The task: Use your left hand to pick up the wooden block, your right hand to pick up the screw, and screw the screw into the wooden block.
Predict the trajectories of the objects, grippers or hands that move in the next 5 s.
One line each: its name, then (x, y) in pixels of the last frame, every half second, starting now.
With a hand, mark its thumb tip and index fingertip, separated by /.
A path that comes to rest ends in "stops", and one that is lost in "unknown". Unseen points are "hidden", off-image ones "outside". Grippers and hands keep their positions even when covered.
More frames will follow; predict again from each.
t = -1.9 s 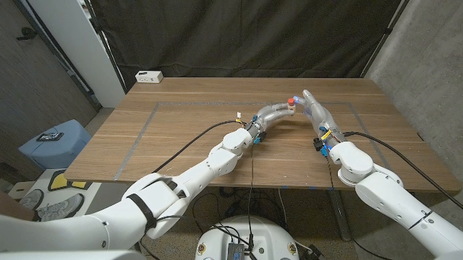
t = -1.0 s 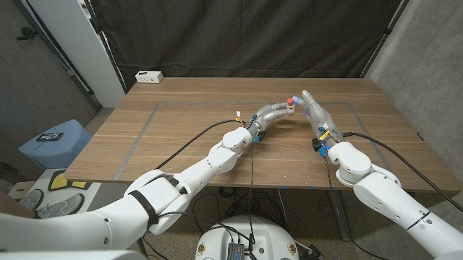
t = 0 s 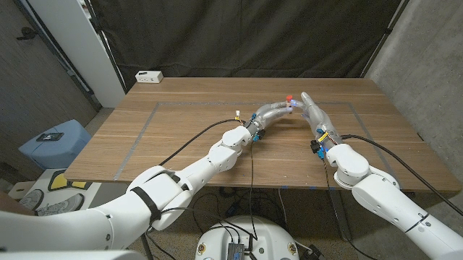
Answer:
right hand: (303, 93)/(292, 102) (306, 92)/(296, 100) (310, 91)/(299, 99) (309, 89)/(299, 97) (308, 88)/(297, 96) (305, 87)/(295, 95) (305, 87)/(295, 94) (305, 87)/(294, 94) (305, 86)/(294, 94) stops

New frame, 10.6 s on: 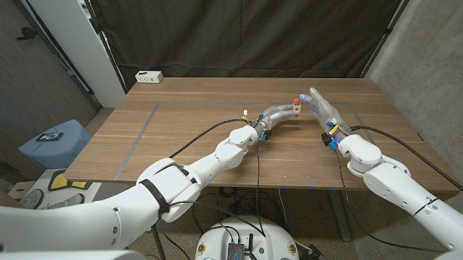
right hand: (312, 89)/(301, 96) (312, 89)/(301, 97) (311, 90)/(301, 97) (311, 90)/(301, 98) (310, 92)/(300, 99) (310, 93)/(299, 100) (310, 93)/(298, 101) (313, 93)/(301, 100) (317, 91)/(306, 99) (321, 91)/(310, 99) (323, 92)/(313, 99)

